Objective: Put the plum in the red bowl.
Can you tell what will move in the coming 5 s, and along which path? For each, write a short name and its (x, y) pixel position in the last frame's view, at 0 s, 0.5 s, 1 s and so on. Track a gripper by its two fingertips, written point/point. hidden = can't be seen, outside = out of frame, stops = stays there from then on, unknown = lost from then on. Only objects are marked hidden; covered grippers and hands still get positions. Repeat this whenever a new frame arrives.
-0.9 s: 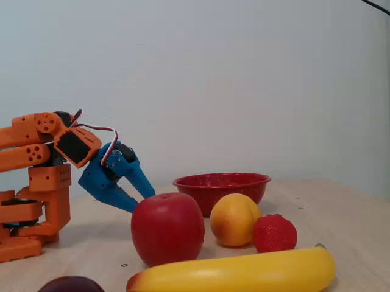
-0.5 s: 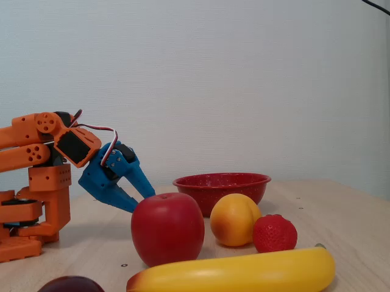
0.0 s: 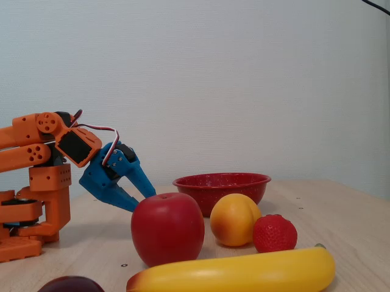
blue gripper: (149, 216)/(157, 206) (138, 224)/(147, 214) (149, 179)/(157, 172) (154, 145)/(162, 141) (73, 223)/(101, 219) (25, 279)/(122, 259) (22, 287)/(126, 279) (20, 291)/(130, 291) (15, 291)/(132, 291) (8, 291)/(131, 291) (15, 291)/(136, 291)

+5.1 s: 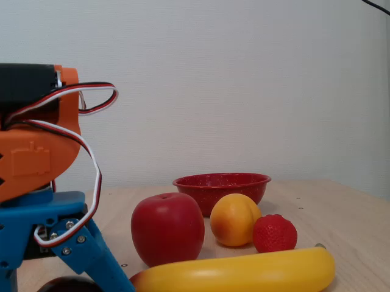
dark purple plum: (71, 288) (71, 288) (71, 290) (164, 164) (203, 121) (206, 132) (222, 177) (232, 191) (226, 190) stops
blue gripper: (17, 291)/(138, 291) (17, 291)/(132, 291) (18, 291)/(127, 291) (134, 186)/(212, 169) (186, 146)/(240, 125) (196, 150)/(228, 135) (204, 185)/(234, 175) (203, 162)/(225, 154) (181, 132)/(186, 128) (144, 161)/(150, 155) (137, 216)/(144, 209)

